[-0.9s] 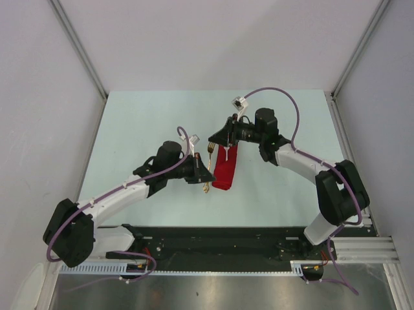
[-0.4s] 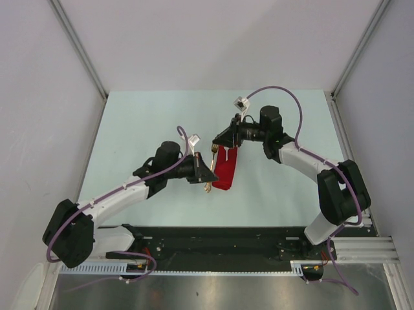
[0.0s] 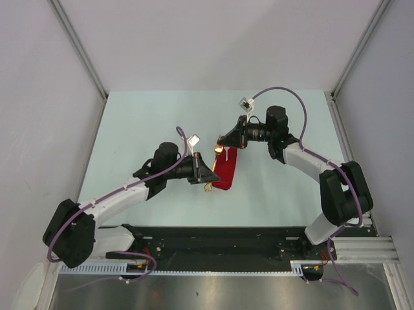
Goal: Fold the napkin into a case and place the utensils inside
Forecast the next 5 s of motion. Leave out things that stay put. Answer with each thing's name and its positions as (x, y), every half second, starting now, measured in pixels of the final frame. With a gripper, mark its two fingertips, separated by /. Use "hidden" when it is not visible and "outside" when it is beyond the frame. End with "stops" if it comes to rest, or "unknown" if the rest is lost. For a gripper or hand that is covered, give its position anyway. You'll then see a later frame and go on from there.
gold fork: (214, 166) (231, 140) (235, 134) (232, 139) (229, 146) (226, 152) (226, 155) (226, 157) (226, 162) stops
robot's left gripper: (219, 179)/(219, 179) (207, 164)/(208, 164) (218, 177)/(218, 177) (220, 182)/(220, 182) (219, 189)/(219, 189) (219, 190)/(219, 190) (219, 190)/(219, 190) (220, 190)/(220, 190) (220, 191)/(220, 191) (213, 186)/(219, 184) (208, 167)/(215, 165)
robot's right gripper: (219, 142)/(219, 142) (239, 120)/(239, 120) (241, 117)/(241, 117) (238, 121)/(238, 121) (234, 125)/(234, 125) (231, 135)/(231, 135) (229, 137)/(229, 137) (228, 138)/(228, 138) (225, 145)/(225, 145) (226, 144)/(228, 142) (232, 137)/(237, 136)

